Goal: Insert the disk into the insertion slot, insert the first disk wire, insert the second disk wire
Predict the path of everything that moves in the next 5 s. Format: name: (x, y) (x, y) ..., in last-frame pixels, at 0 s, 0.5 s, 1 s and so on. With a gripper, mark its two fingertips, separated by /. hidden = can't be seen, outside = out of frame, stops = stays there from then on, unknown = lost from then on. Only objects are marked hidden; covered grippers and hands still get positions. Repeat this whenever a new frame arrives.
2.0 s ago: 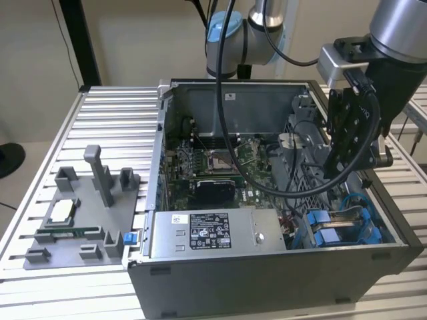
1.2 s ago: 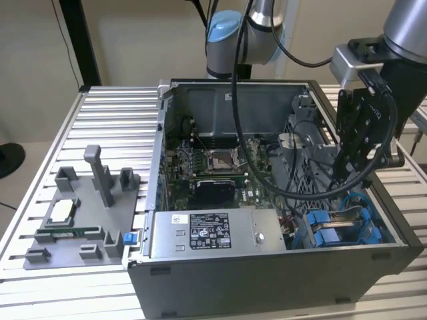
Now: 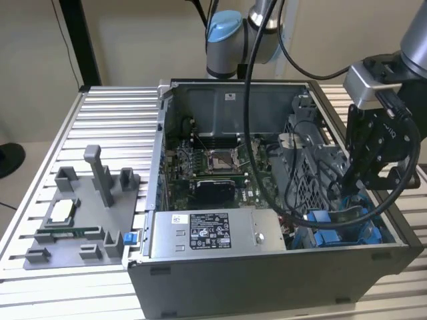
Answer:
robot gripper: (341, 192)/(346, 196) (342, 194)/(347, 198) (342, 195)/(347, 199) (342, 195)/(347, 199) (342, 198)/(347, 202) (343, 200)/(347, 204) (343, 203)/(348, 207) (343, 205)/(348, 209) (343, 208)/(348, 212) stops

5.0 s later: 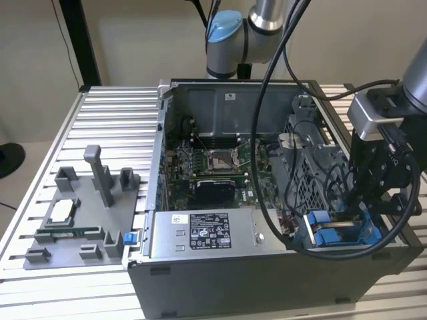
robot gripper: (344, 211)/(348, 215) (344, 211)/(348, 215) (344, 211)/(348, 215) (343, 212)/(348, 216) (343, 212)/(348, 216) (343, 212)/(348, 216) (346, 210)/(350, 214) (348, 204)/(353, 210) (350, 194)/(357, 206) (351, 191)/(359, 205) (352, 191)/(359, 205)

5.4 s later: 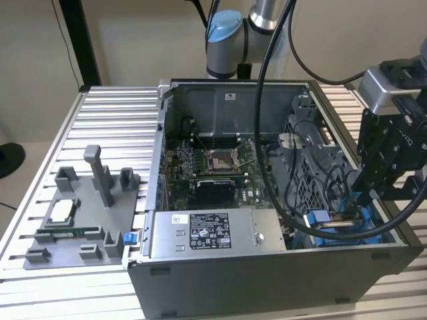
robot gripper: (352, 190)/(360, 205) (354, 188)/(361, 204) (354, 187)/(362, 203) (354, 187)/(362, 203) (356, 187)/(363, 201) (358, 187)/(365, 201) (359, 187)/(366, 200) (360, 187)/(367, 200) (361, 186)/(368, 200) stops

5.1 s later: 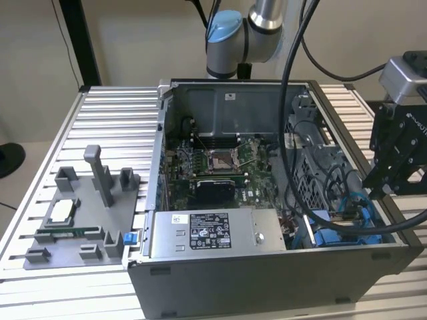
robot gripper: (364, 186)/(371, 199) (363, 185)/(371, 198) (363, 184)/(371, 196) (364, 184)/(371, 193) (363, 183)/(370, 191) (362, 177)/(367, 188) stops

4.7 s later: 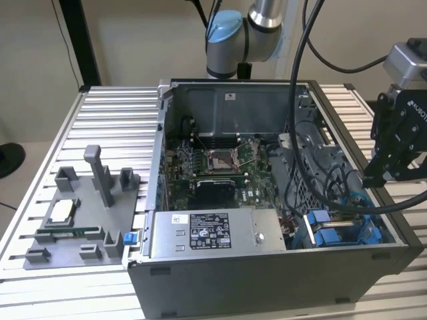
robot gripper: (364, 177)/(368, 187) (365, 178)/(368, 189) (364, 181)/(368, 189) (364, 183)/(368, 190) (363, 183)/(368, 190) (363, 183)/(367, 191) (362, 183)/(367, 192) (361, 184)/(366, 193) (361, 185)/(365, 193) stops

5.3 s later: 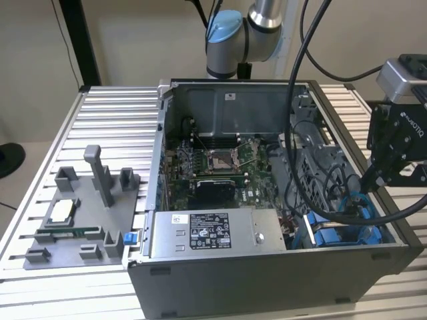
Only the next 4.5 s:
black disk wire: (341, 183) (341, 183) (341, 183) (341, 183) (341, 180) (340, 175) (340, 171) (340, 167) (335, 166) (332, 165)
robot gripper: (360, 188)/(363, 194) (360, 188)/(363, 194) (360, 188)/(363, 194) (360, 188)/(363, 194) (360, 182)/(363, 189) (360, 175)/(363, 181) (359, 168)/(362, 174) (360, 160)/(363, 166) (351, 158)/(354, 164) (344, 157)/(347, 163)

